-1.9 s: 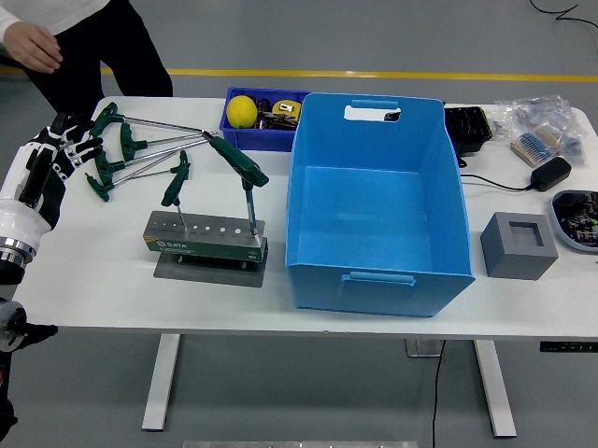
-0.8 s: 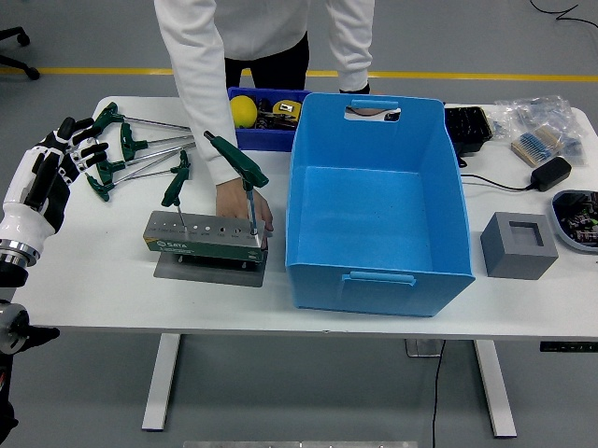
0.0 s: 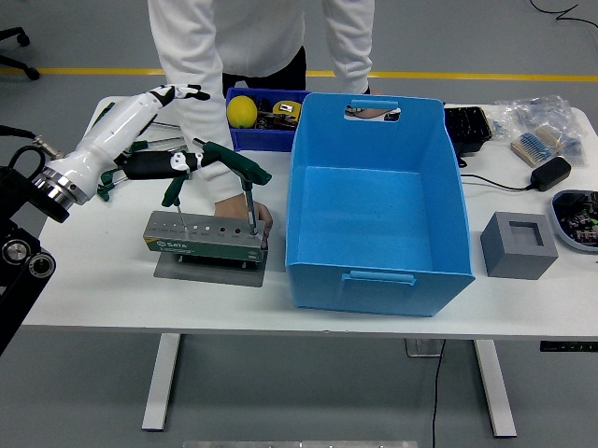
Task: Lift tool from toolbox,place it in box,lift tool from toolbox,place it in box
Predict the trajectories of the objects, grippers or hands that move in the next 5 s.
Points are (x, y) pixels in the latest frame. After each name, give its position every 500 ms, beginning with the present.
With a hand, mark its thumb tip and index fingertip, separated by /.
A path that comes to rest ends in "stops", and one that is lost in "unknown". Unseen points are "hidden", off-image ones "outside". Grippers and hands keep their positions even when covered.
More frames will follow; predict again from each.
large green T-handle hex key: (242, 183) (242, 183) (242, 183) (242, 183) (242, 182) (244, 181) (245, 179) (249, 164) (252, 129) (263, 95) (339, 139)
small green T-handle hex key: (176, 198) (176, 198) (176, 198) (176, 198) (176, 198) (176, 198) (177, 198) (187, 198) (196, 196) (189, 194) (188, 194)
grey and green tool rack: (206, 246) (206, 246) (206, 246) (206, 246) (206, 246) (206, 246) (206, 246) (217, 248) (224, 248) (218, 245) (218, 246)
white and black robot hand: (220, 156)/(209, 96) (254, 213)/(269, 137) (263, 209)/(272, 155) (263, 207)/(256, 161) (267, 198)/(245, 158) (272, 188)/(237, 154) (272, 188)/(236, 153) (272, 171)/(235, 128) (274, 127)/(234, 88) (283, 93)/(241, 49) (361, 140)/(324, 88)
human hand on the left: (264, 247)/(254, 248) (264, 247)/(254, 248) (264, 247)/(254, 248) (264, 247)/(254, 248) (264, 247)/(254, 248) (265, 246)/(254, 248) (265, 246)/(254, 248) (273, 229)/(259, 237) (276, 224)/(264, 232) (254, 213)/(239, 220) (235, 218)/(225, 227)

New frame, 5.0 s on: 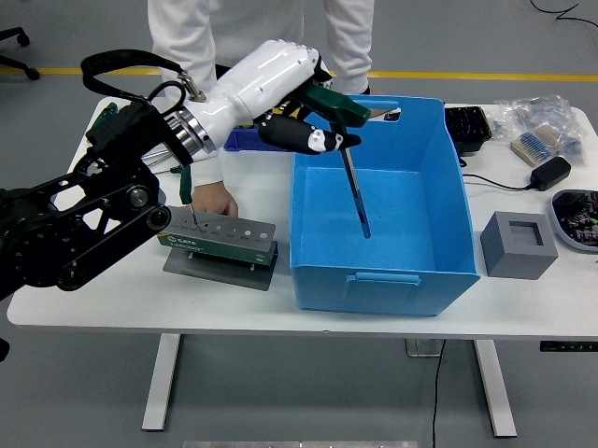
large green T-handle hex key: (339, 139) (361, 189) (356, 198) (357, 207) (364, 209) (369, 211) stops
white and black robot hand: (361, 140)/(324, 88) (382, 190)/(355, 142) (374, 201)/(352, 156) (371, 201)/(361, 161) (359, 191)/(361, 138) (323, 185)/(325, 137) (268, 199)/(255, 175) (242, 219)/(220, 202) (227, 220)/(199, 202) (222, 223)/(192, 201) (221, 224)/(191, 203)
human hand on the right: (349, 117)/(369, 126) (367, 95)/(381, 97) (353, 109)/(368, 113) (345, 119)/(360, 122) stops

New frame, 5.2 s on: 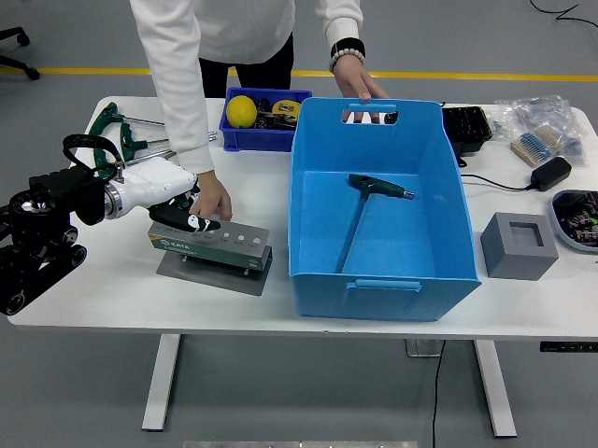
small green T-handle hex key: (182, 199) (183, 200) (188, 190) (184, 173) (191, 146) (237, 133) (317, 154) (362, 269) (372, 267) stops
white and black robot hand: (221, 225)/(192, 203) (221, 225)/(192, 204) (227, 212)/(196, 192) (226, 188)/(194, 169) (231, 157)/(197, 134) (272, 141)/(241, 114) (353, 163)/(323, 130) (371, 229)/(377, 185) (334, 175)/(334, 139) (221, 108)/(222, 94) (123, 119)/(139, 124)
human hand on the left: (227, 220)/(206, 223) (199, 159)/(173, 169) (112, 27)/(94, 28) (104, 5)/(95, 6) (73, 2)/(64, 4) outside outside outside outside outside outside
human hand on the right: (344, 120)/(358, 124) (344, 120)/(357, 124) (346, 115)/(356, 123) (291, 57)/(297, 63) (179, 34)/(187, 40) (99, 46)/(110, 53) outside outside outside outside outside

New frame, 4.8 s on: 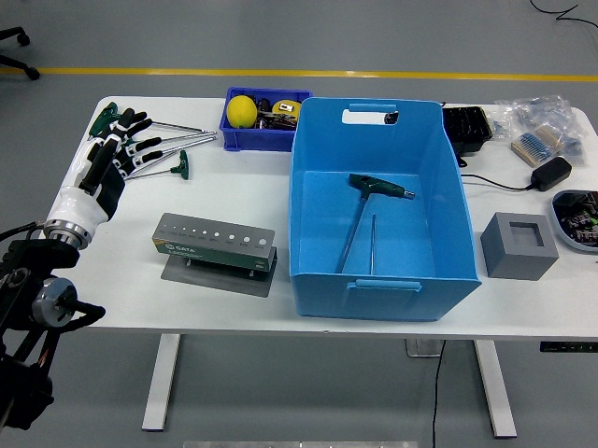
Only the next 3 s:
white and black robot hand: (131, 109)/(147, 114) (111, 133)/(129, 139) (109, 146)/(127, 153) (116, 150)/(133, 157) (118, 152)/(134, 159) stops

